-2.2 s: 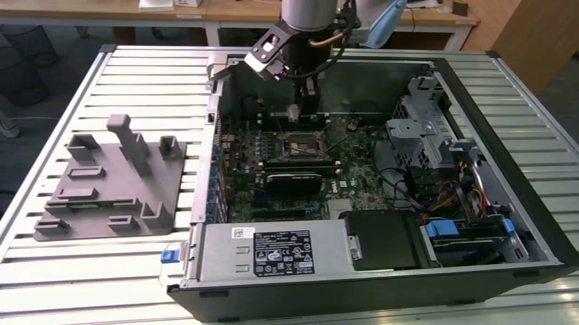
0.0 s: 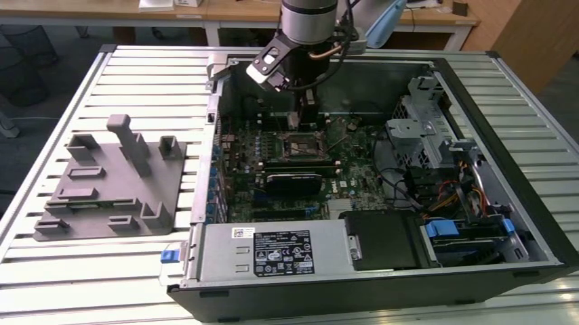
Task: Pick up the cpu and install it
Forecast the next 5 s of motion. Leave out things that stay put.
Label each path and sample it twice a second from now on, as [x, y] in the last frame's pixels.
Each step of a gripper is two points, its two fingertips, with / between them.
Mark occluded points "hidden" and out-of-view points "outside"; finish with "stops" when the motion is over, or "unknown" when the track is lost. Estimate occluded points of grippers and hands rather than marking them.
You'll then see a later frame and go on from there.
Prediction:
square silver CPU: [300, 118] [300, 119] [300, 120] [300, 121] [300, 122] [300, 124] [300, 125] [301, 126] stops

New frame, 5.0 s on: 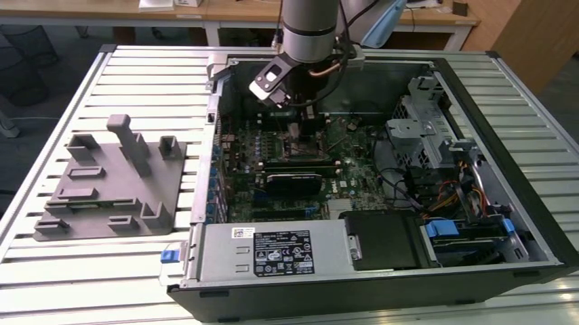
square silver CPU: [301, 130] [301, 132] [301, 133] [301, 134] [301, 135] [301, 136] [301, 137] stops

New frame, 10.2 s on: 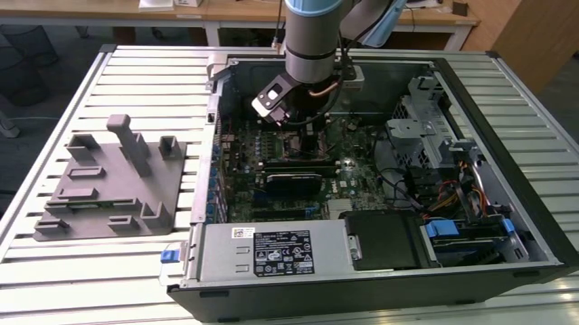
gripper: [305, 164]/[302, 145] [304, 163]/[302, 144] [305, 162]/[302, 144] [305, 162]/[302, 143] [305, 162]/[302, 143] [305, 160]/[302, 142] [304, 156]/[303, 145] [304, 151]/[304, 148] [304, 148]/[304, 148] stops

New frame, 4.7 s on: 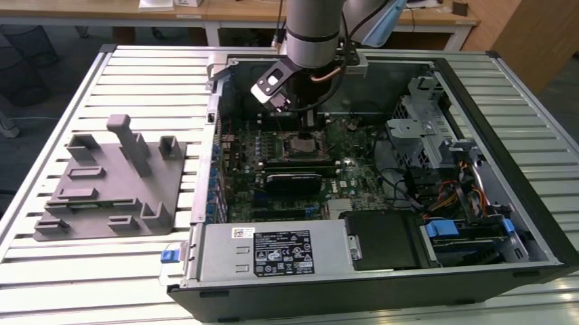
gripper: [304, 147]/[304, 146] [304, 145]/[304, 145] [304, 143]/[304, 143] [304, 142]/[304, 142] [304, 142]/[304, 141] [304, 141]/[304, 141] [304, 141]/[304, 141] [304, 139]/[304, 139] [305, 137]/[305, 137] [305, 134]/[305, 134] [305, 130]/[305, 130]

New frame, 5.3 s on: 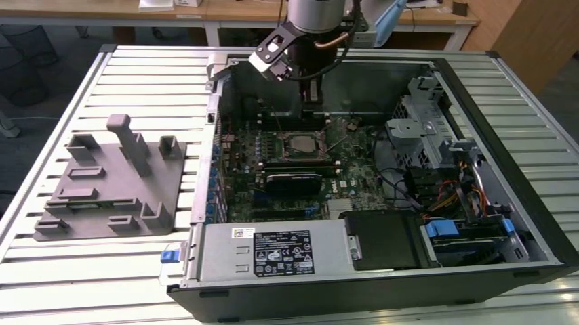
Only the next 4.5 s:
gripper: [306, 128]/[306, 128] [306, 130]/[306, 129] [310, 130]/[310, 130] [315, 130]/[314, 130] [316, 129]/[316, 129] [319, 129]/[319, 129] [322, 129]/[322, 129] [328, 129]/[328, 129] [329, 130]/[329, 130] [334, 131]/[334, 131]

